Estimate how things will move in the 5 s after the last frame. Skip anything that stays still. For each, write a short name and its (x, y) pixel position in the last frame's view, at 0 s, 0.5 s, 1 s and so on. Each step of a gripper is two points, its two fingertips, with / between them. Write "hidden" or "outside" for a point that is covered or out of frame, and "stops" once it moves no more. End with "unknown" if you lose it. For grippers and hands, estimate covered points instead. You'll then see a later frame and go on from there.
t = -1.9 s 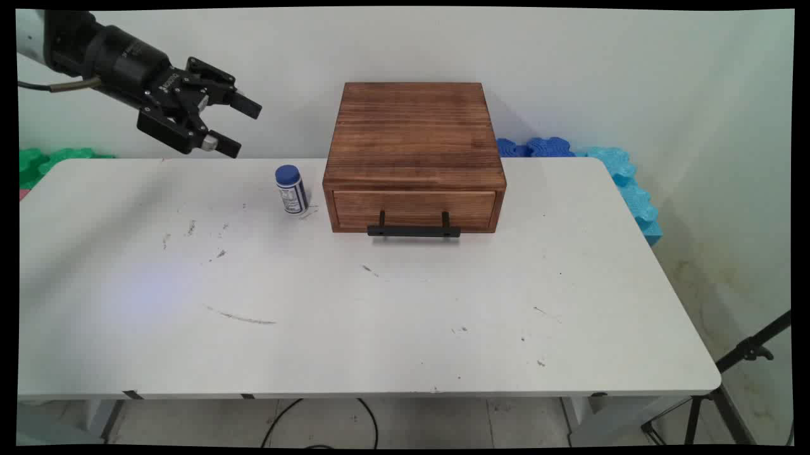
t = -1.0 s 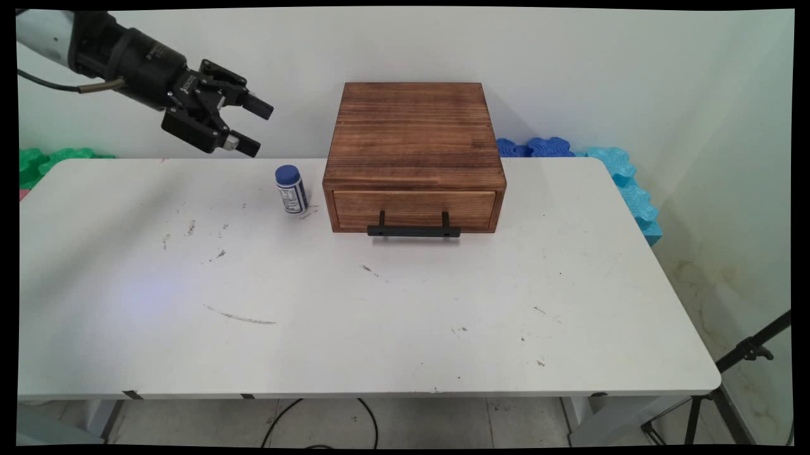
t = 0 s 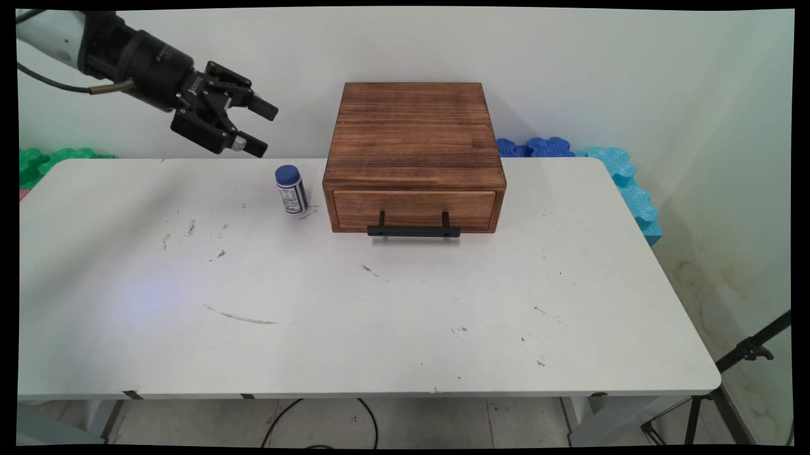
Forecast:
robot gripper: (265, 150)/(276, 114) (268, 153)/(278, 116) (289, 157)/(297, 122) (327, 163)/(331, 127) (361, 180)/(362, 142) (379, 204)/(380, 165) (394, 225)/(395, 186) (401, 242)/(401, 200) (407, 250)/(406, 209) (413, 257)/(411, 217) (418, 262)/(414, 222)

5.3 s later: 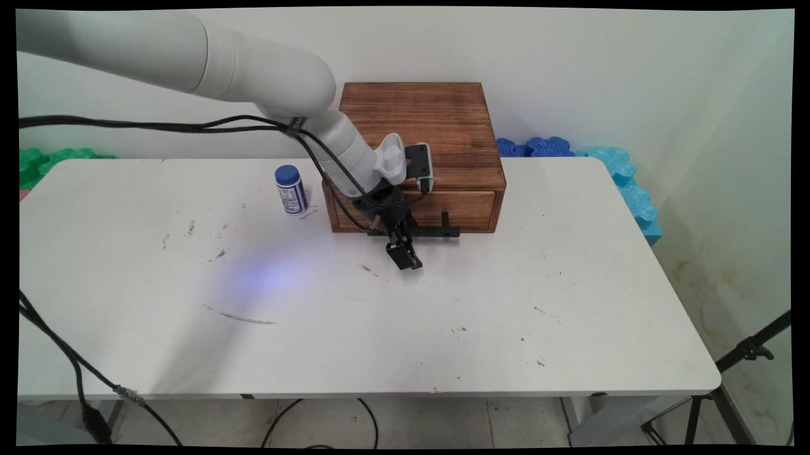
wooden drawer with black handle: (414, 188) (414, 189) (414, 193) (414, 202) (414, 213) (414, 223) (414, 234) (415, 246) (415, 259) (415, 269) (415, 277)
blue rectangular packet: hidden hidden hidden (421, 190) (421, 195) (421, 205) (421, 216) (421, 229) (421, 243) (421, 252) (421, 262)
orange wrapped snack: hidden hidden hidden hidden hidden hidden hidden (425, 198) (425, 211) (425, 220) (425, 229)
robot gripper: (420, 265)/(416, 225) (422, 269)/(418, 229) (423, 277)/(419, 235) (422, 292)/(418, 247) (420, 309)/(416, 262) (418, 326)/(414, 276) (416, 345)/(413, 293) (414, 367)/(410, 311) (411, 389)/(408, 331) (407, 407)/(405, 346) (405, 423)/(402, 360)

